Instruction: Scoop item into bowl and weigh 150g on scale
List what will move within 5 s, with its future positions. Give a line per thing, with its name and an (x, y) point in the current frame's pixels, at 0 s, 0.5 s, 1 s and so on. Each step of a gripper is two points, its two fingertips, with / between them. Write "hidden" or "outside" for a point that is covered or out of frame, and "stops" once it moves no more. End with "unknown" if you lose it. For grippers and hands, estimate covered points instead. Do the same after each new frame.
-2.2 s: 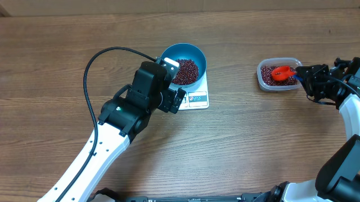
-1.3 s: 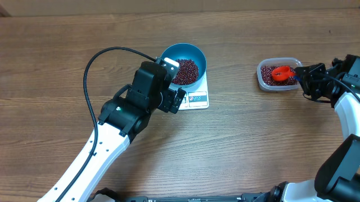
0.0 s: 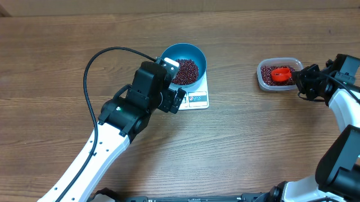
red measuring scoop: (283, 75) (282, 75) (283, 74) (296, 71) (297, 71) (291, 72) (292, 72) (288, 76) (282, 79) (278, 79) (278, 78)
robot's right gripper: (294, 75)/(295, 78) (293, 76)/(293, 76) (294, 74)/(294, 74) (307, 69)/(307, 69) (306, 72)/(306, 72) (293, 68)/(293, 68) (294, 71)/(294, 71) (287, 77)/(287, 77) (281, 79)/(281, 79) (275, 80)/(275, 80) (277, 78)/(277, 78)

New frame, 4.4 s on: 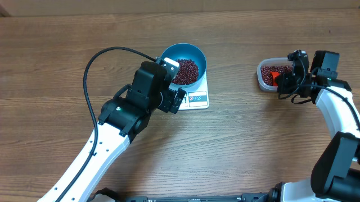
red measuring scoop: (278, 79) (278, 78) (278, 78) (278, 78) (283, 76) (283, 72) (272, 69) (246, 66) (218, 60) (199, 54) (196, 53)
robot's right gripper: (277, 80)/(277, 80) (275, 78)/(275, 78) (281, 81)/(281, 81) (286, 82)/(286, 82) (297, 81)/(297, 81) (297, 76)/(297, 76) (293, 77)/(293, 77) (261, 70)/(261, 70) (234, 60)/(234, 60) (212, 55)/(212, 55) (209, 56)/(209, 56)

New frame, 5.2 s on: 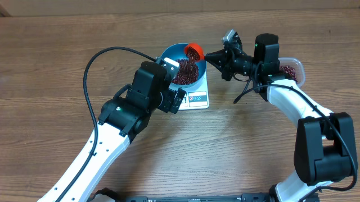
red measuring scoop: (196, 53) (195, 52) (195, 51) (195, 47) (197, 45) (235, 38) (279, 59) (286, 70) (286, 72) (280, 75) (272, 77)
robot's right gripper: (209, 56)/(209, 56) (209, 56)/(209, 56) (209, 56)/(209, 56) (209, 54)/(209, 54) (210, 51)/(210, 51) (251, 45)/(251, 45) (290, 66)/(290, 66) (285, 76)/(285, 76) (291, 73)/(291, 73) (282, 78)/(282, 78) (274, 81)/(274, 81)

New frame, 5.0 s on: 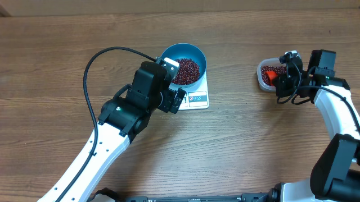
red measuring scoop: (272, 77) (269, 77) (276, 78) (284, 77) (288, 71) (281, 70) (242, 69) (211, 58) (197, 57) (196, 56) (197, 54)
robot's right gripper: (274, 81)/(274, 81) (271, 80)/(271, 80) (283, 82)/(283, 82) (295, 83)/(295, 83) (299, 79)/(299, 79) (293, 78)/(293, 78) (256, 73)/(256, 73) (226, 61)/(226, 61) (211, 60)/(211, 60) stops

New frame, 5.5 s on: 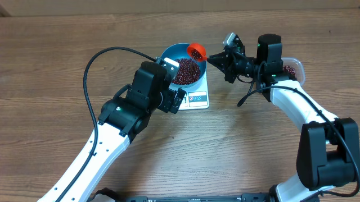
red measuring scoop: (198, 53) (198, 53) (198, 53) (198, 53) (198, 52) (200, 48) (217, 43) (271, 49) (290, 69) (280, 79) (281, 75)
robot's right gripper: (212, 58)/(212, 58) (212, 58)/(212, 58) (212, 58)/(212, 58) (212, 58)/(212, 58) (212, 58)/(212, 58) (212, 56)/(212, 56) (231, 44)/(231, 44) (286, 61)/(286, 61) (296, 74)/(296, 74) (284, 84)/(284, 84) (280, 86)/(280, 86)

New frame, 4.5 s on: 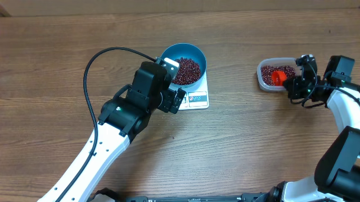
red measuring scoop: (280, 79) (281, 75) (283, 72) (284, 69) (264, 61) (225, 58) (196, 56) (192, 57) (193, 55) stops
robot's right gripper: (284, 84)/(284, 84) (280, 86)/(280, 86) (282, 79)/(282, 79) (292, 77)/(292, 77) (276, 71)/(276, 71) (236, 64)/(236, 64) (209, 63)/(209, 63) stops

